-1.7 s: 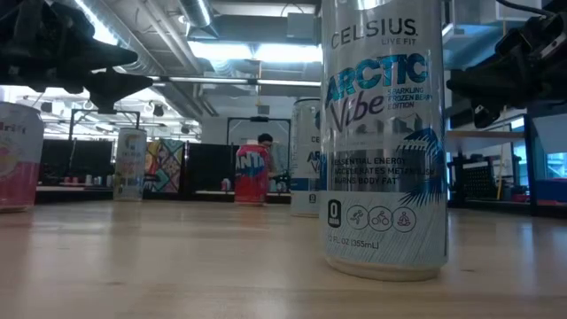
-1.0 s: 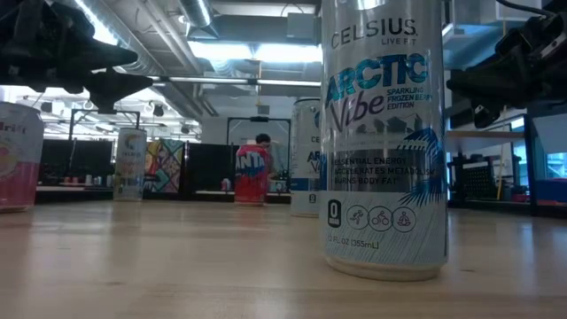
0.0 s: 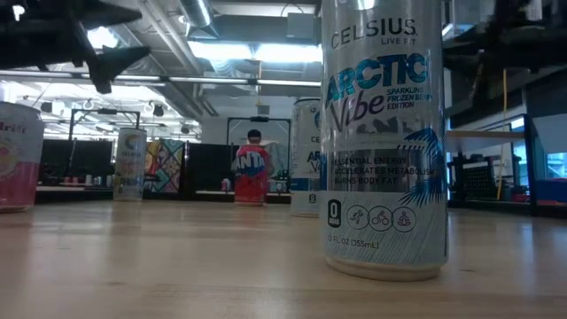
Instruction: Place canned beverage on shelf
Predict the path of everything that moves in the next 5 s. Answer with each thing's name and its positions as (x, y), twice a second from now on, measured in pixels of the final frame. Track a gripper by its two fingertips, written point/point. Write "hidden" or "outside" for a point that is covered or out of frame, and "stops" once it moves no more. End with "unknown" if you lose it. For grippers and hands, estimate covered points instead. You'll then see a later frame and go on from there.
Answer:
silver Celsius Arctic Vibe can: (315, 158) (315, 158) (315, 158) (315, 158) (315, 158) (317, 156) (323, 145) (329, 135) hidden hidden hidden
robot's left gripper: (150, 46)/(141, 13) (149, 42)/(139, 9) (149, 44)/(141, 11) (147, 33)/outside (148, 41)/(138, 5) (148, 42)/(139, 7) (148, 42)/(139, 7) (148, 42)/(139, 7) (149, 45)/(140, 10) stops
robot's right gripper: (421, 54)/(421, 57) (357, 31)/(357, 34) (323, 44)/(328, 67) (315, 44)/(328, 70) (301, 79)/(315, 100) (296, 110)/(309, 128) (297, 123)/(308, 135) (305, 111)/(314, 122) (331, 57)/(338, 76) (349, 36)/(357, 50) (380, 36)/(389, 47)

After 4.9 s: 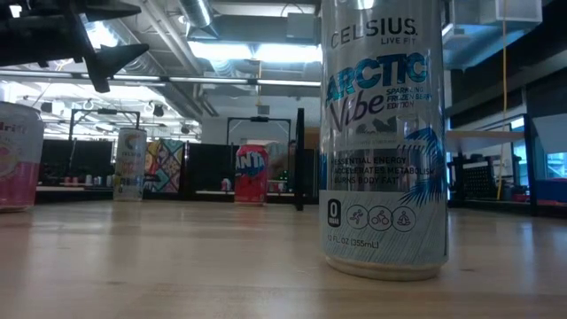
silver Celsius Arctic Vibe can: hidden hidden hidden (437, 94) (440, 97) (444, 98) (447, 99) stops
robot's right gripper: (373, 34)/(382, 46) (401, 53)/(413, 60) (419, 69)/(434, 73) (423, 74)/(438, 77) (425, 81)/(440, 84) (427, 83)/(442, 86) (428, 86)/(444, 88) (426, 86)/(447, 88) (424, 83)/(445, 86) (424, 64)/(445, 68) (402, 20)/(413, 40)

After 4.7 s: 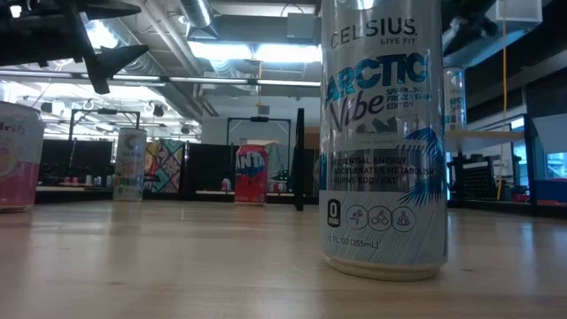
silver Celsius Arctic Vibe can: (383, 126) (383, 126) (383, 126) (383, 126) (383, 126) (383, 126) (381, 126) (379, 125) (403, 84) (431, 31) (464, 14)
robot's left gripper: (149, 46)/(140, 10) (156, 37)/outside (178, 17)/outside outside outside outside outside outside outside outside outside
robot's right gripper: (421, 47)/(440, 55) (387, 7)/(394, 33) outside/(366, 31) outside/(380, 2) outside outside outside/(332, 14) outside/(336, 35) outside/(339, 45) outside outside

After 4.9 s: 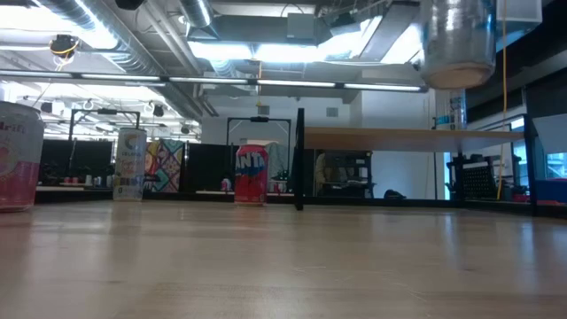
silver Celsius Arctic Vibe can: (458, 11) (490, 28) (500, 39) (505, 45) (496, 59) (487, 73) (484, 80) (480, 88) stops
robot's right gripper: outside outside/(477, 4) (490, 11)/(492, 24) (494, 18)/(496, 28) (488, 20)/(490, 29) (469, 49)/(476, 51) (455, 59)/(463, 65) (463, 66)/(472, 72) (460, 67)/(470, 74) (456, 67)/(468, 73) (455, 45)/(468, 50)

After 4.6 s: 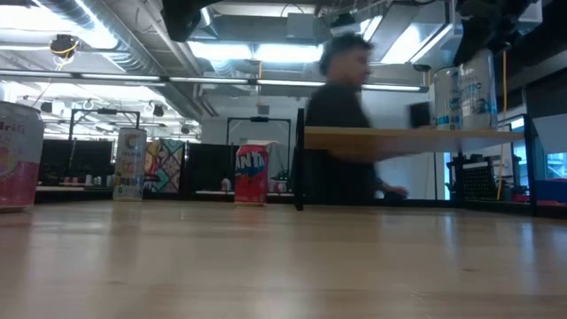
red Fanta can: (251, 175) (251, 175) (251, 175) (251, 175) (251, 175) (251, 175) (251, 175) (249, 164) (247, 152) (246, 131) (248, 96)
robot's left gripper: outside outside outside (252, 53)/(261, 29) (247, 83)/(255, 68) (247, 132)/(257, 126) (250, 152)/(258, 149) (255, 157)/(261, 155) (248, 144)/(253, 141) (246, 102)/(250, 95) (252, 67)/(252, 53)
robot's right gripper: (454, 66)/(466, 72) (453, 35)/(465, 43) (446, 1)/(452, 25) (433, 1)/(439, 26) outside/(410, 16) (379, 0)/(383, 26) (369, 9)/(375, 34) (366, 5)/(372, 32) outside/(373, 28) outside/(376, 16) outside/(374, 10)

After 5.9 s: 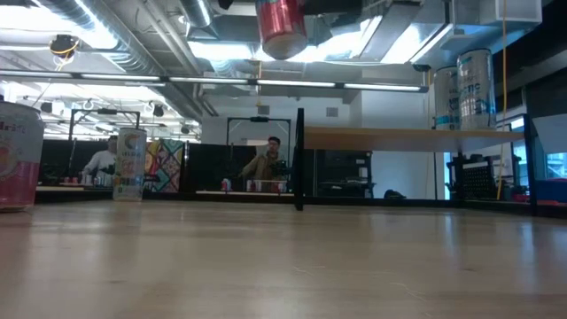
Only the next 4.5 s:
red Fanta can: (279, 14) (279, 11) (279, 9) (280, 8) (292, 4) (316, 1) (343, 1) (371, 2) (384, 4) (385, 3)
robot's right gripper: outside/(300, 11) outside/(296, 13) outside/(291, 20) outside/(275, 17) outside/(277, 7) outside outside outside outside/(369, 6) outside/(367, 3)

